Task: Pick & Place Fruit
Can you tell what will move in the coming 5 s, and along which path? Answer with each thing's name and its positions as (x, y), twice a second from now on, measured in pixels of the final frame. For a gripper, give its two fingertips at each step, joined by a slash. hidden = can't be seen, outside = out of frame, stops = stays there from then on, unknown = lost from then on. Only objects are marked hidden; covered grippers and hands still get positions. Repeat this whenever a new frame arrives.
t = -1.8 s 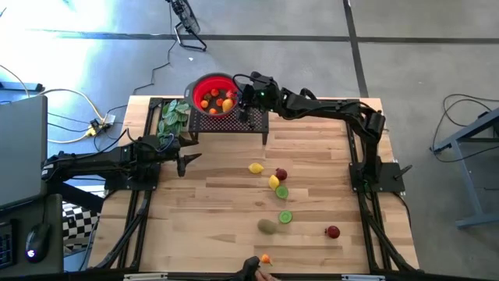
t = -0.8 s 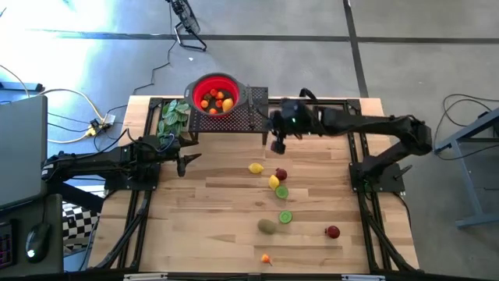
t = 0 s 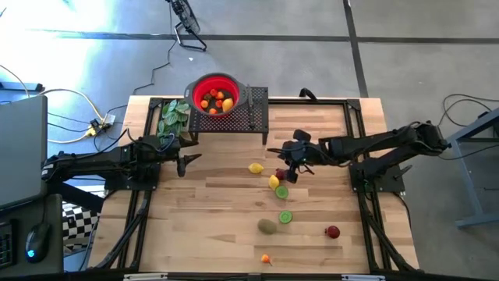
yellow lemon: (274, 182) (274, 182) (274, 182) (274, 182) (274, 182) (274, 182) (271, 185) (267, 188) (264, 191) (263, 195) (262, 198)
robot's right gripper: (278, 157)/(278, 157) (276, 159)/(276, 159) (278, 159)/(278, 159) (281, 167)/(281, 166) (280, 177)/(282, 166) (280, 180)/(282, 168) (278, 182)/(280, 170) stops

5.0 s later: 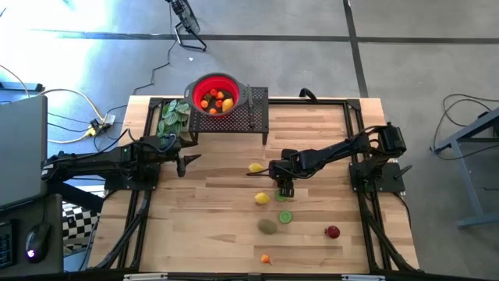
dark red pomegranate: hidden hidden (257, 147) (247, 125) (241, 112) (231, 103) (226, 91) (230, 92) (223, 93) stops
yellow lemon: (262, 198) (262, 198) (262, 198) (261, 195) (262, 191) (265, 185) (267, 180) (272, 174) (277, 166) (285, 159) (294, 153)
robot's right gripper: (279, 182)/(280, 172) (274, 176)/(275, 165) (254, 151)/(258, 140) (242, 126)/(247, 116) (240, 112)/(246, 102) (221, 103)/(226, 92) (223, 95)/(228, 86) (226, 95)/(231, 85) (225, 94)/(231, 82) (239, 102)/(241, 97) (236, 110)/(236, 110)

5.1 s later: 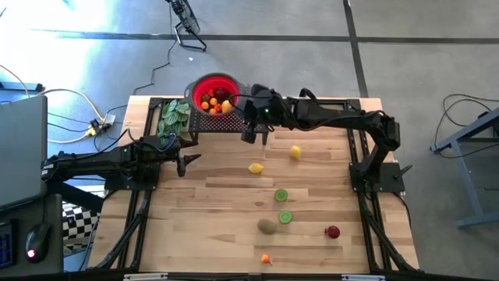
yellow lemon: (296, 152) (307, 148) (320, 148) hidden hidden hidden hidden (343, 157) stops
robot's right gripper: (236, 112)/(236, 112) (232, 128)/(232, 128) (252, 121)/(252, 121) (281, 128)/(281, 128) (299, 153)/(299, 153) (320, 155)/(320, 155) (318, 155)/(318, 155) (323, 157)/(323, 157) (335, 152)/(335, 152) (336, 156)/(343, 148) (337, 154)/(346, 146)

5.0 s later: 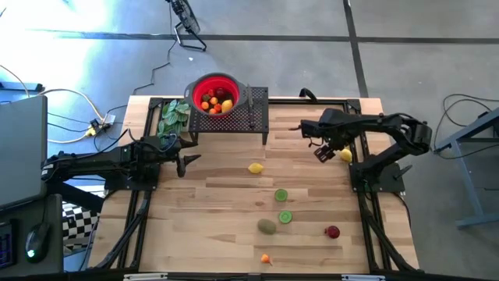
robot's right gripper: (337, 154)/(346, 146) (319, 167)/(326, 159) (296, 189)/(298, 185) (281, 180)/(281, 179) (285, 178)/(285, 178) (280, 188)/(282, 184) (275, 191)/(287, 180) (274, 189)/(286, 180) (274, 193)/(286, 183) (273, 198)/(285, 188) (274, 199)/(285, 189)

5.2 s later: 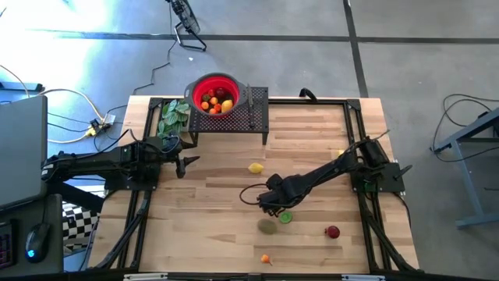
green kiwi half: hidden hidden hidden hidden (252, 165) (238, 128) (230, 97) (225, 93) (221, 90) (222, 93) (223, 96)
robot's right gripper: (276, 200)/(287, 191) (273, 200)/(284, 191) (274, 199)/(282, 192) (272, 197)/(279, 190) (252, 180)/(259, 173) (229, 129)/(235, 122) (227, 99)/(234, 90) (219, 98)/(227, 90) (218, 97)/(225, 88) (224, 100)/(231, 92) (223, 101)/(232, 90)

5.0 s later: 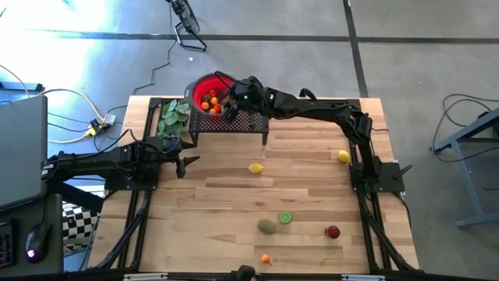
green kiwi half: (223, 96) (216, 109) stops
robot's right gripper: (223, 101)/(232, 90) (226, 96)/(233, 86) (241, 112)/(245, 105) (260, 137)/(262, 134) (292, 166)/(294, 164) (304, 187)/(305, 187) (331, 193)/(331, 193) (344, 222)/(344, 222) (341, 223)/(345, 220) (338, 233)/(341, 217) (335, 236)/(335, 219)

